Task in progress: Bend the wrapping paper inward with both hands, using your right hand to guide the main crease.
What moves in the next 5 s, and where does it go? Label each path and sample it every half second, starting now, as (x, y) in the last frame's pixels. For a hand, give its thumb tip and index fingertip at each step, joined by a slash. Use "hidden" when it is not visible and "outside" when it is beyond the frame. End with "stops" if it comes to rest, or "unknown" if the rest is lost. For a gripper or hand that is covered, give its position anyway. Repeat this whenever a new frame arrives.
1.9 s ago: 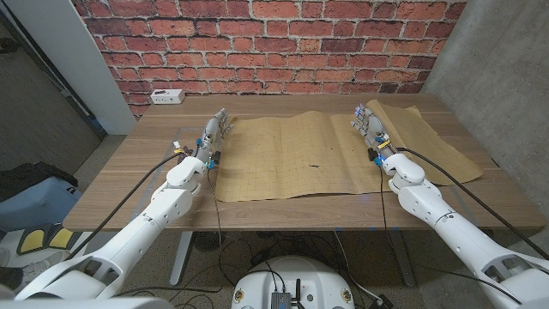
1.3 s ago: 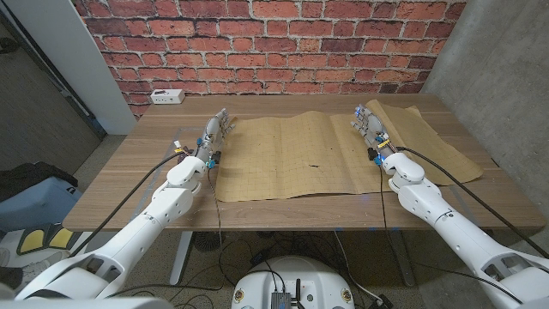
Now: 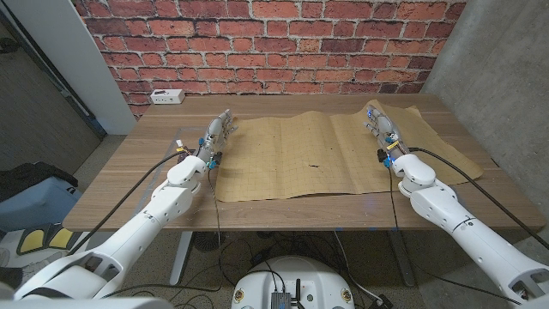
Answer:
left robot hand: (238, 127)/(229, 110) (238, 129)/(231, 111) (239, 130)/(232, 112) (241, 130)/(234, 112) (244, 130)/(238, 112) (247, 130)/(243, 113) (248, 132)/(248, 116) (247, 134)/(250, 119) (246, 136)/(252, 121) (246, 138)/(254, 126) (243, 138)/(252, 130)
right robot hand: (365, 124)/(369, 105) (371, 125)/(374, 106) (376, 127)/(379, 108) (384, 129)/(386, 109) (392, 131)/(395, 111) (400, 133)/(404, 114) (409, 139)/(412, 118) (418, 144)/(418, 124) (426, 149)/(424, 130) (432, 152)/(431, 137) (439, 150)/(437, 142)

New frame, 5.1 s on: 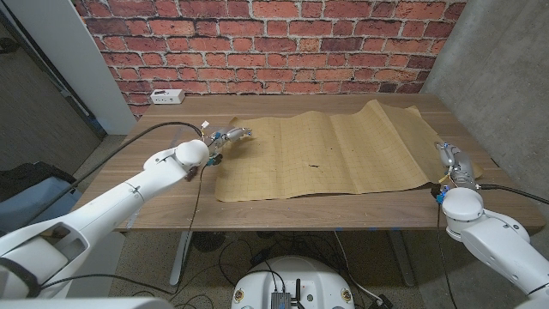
left robot hand: (243, 138)/(251, 130) (242, 138)/(249, 133) (241, 138)/(246, 134) (238, 139)/(243, 136) stops
right robot hand: (440, 149)/(438, 143) (446, 152)/(453, 152) (454, 154)/(468, 156) (460, 158)/(474, 160) (465, 162)/(477, 166) (469, 167)/(477, 170) (470, 170)/(475, 173) (464, 167)/(470, 170) (456, 163)/(463, 166) stops

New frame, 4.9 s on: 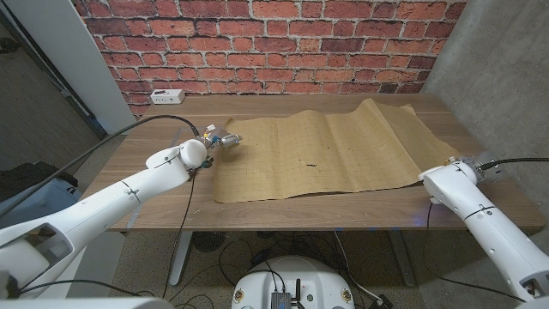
floral brown wrapping paper: (331, 154) (331, 153) (330, 152) (329, 148) (328, 143) (323, 139) (316, 139) (310, 140) (303, 140) (298, 141) (293, 140)
right robot hand: (454, 160)/(462, 163) (454, 156)/(463, 156) (452, 147)/(461, 145) (444, 133)/(455, 127) (431, 121)/(442, 112) (417, 112)/(426, 98) (398, 107)/(407, 93) (380, 102)/(388, 88) (362, 98)/(369, 83) (346, 95)/(351, 79) (331, 92)/(333, 76)

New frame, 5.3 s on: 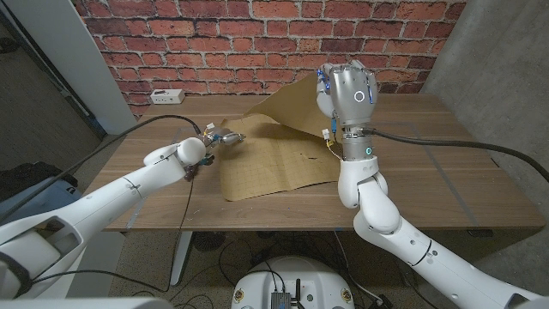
left robot hand: (240, 138)/(245, 136) (240, 139)/(245, 137) (241, 138)/(246, 136) (241, 138)/(246, 136) (242, 138)/(244, 135) (242, 137)/(241, 133) (236, 135)/(232, 129) (231, 133)/(224, 125) (233, 140)/(232, 123) (237, 149)/(240, 120) (241, 151)/(249, 122)
right robot hand: (322, 90)/(322, 74) (307, 96)/(307, 80) (296, 100)/(296, 86) (290, 105)/(291, 95) (274, 108)/(284, 104) (260, 110)/(279, 110) (262, 107)/(279, 109) (264, 104)/(279, 107) (268, 104)/(283, 108) (274, 105)/(287, 109) (280, 103)/(292, 108)

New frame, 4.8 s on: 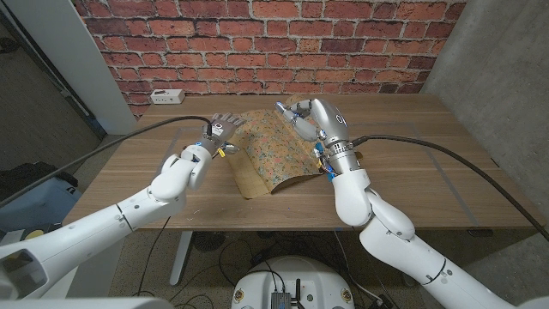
floral brown wrapping paper: (284, 148) (284, 148) (284, 148) (284, 148) (283, 148) (280, 148) (278, 148) (277, 149) (276, 149) (274, 147) (267, 142)
left robot hand: (239, 149)/(245, 121) (243, 153)/(254, 123) (249, 159)/(257, 127) (252, 164)/(261, 132) (253, 167)/(262, 132) (249, 163)/(258, 129) (247, 160)/(254, 125) (245, 158)/(252, 120) (243, 157)/(248, 117) (243, 158)/(244, 125) (244, 158)/(241, 135)
right robot hand: (277, 104)/(290, 108) (284, 101)/(295, 108) (287, 100)/(298, 108) (288, 101)/(299, 108) (288, 101)/(299, 108) (287, 102)/(297, 109) (285, 101)/(296, 108) (285, 101)/(296, 108) (287, 102)/(298, 108) (290, 100)/(300, 106) (294, 101)/(303, 105)

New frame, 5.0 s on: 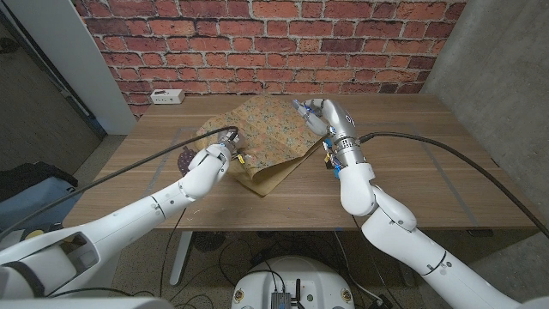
left robot hand: (244, 158)/(241, 135) (241, 159)/(243, 142) (251, 159)/(253, 142) (256, 132)/(261, 122) (268, 133)/(267, 127) (275, 148)/(274, 130) (269, 153)/(268, 133) (268, 156)/(271, 137) (265, 160)/(275, 140) (262, 164)/(279, 142) (260, 167)/(282, 144)
right robot hand: (294, 101)/(303, 105) (298, 98)/(308, 101) (299, 94)/(310, 100) (302, 93)/(312, 98) (309, 96)/(317, 99) (313, 98)/(322, 100) (313, 98)/(322, 100) (312, 95)/(322, 97) (316, 98)/(325, 100) (320, 101)/(328, 103) (323, 104)/(331, 106)

